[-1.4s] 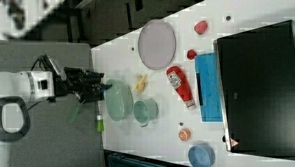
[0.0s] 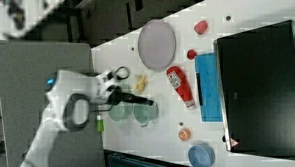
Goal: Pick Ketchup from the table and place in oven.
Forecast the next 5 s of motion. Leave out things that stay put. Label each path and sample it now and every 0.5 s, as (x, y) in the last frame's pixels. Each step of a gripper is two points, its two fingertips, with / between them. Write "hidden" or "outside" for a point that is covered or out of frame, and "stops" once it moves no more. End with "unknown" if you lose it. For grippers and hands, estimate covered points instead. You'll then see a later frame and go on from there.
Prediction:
red ketchup bottle: (181, 86) (181, 86) (178, 86) (174, 85) (171, 84) (151, 87) (170, 82) (194, 81) (215, 85) hidden hidden
black robot gripper: (153, 102)/(142, 102) (172, 87)/(156, 92) (176, 84)/(161, 90) (178, 84)/(164, 89) (180, 83)/(167, 88) (162, 86)/(148, 91) (180, 80)/(168, 86) (202, 80)/(191, 84) (220, 86)/(210, 88) (219, 81)/(206, 83) (189, 85)/(177, 81)

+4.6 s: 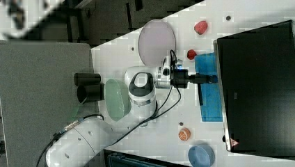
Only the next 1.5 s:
black robot gripper: (218, 79)/(205, 81) (177, 87)/(166, 81) (136, 96)/(126, 81) (95, 104)/(86, 81)

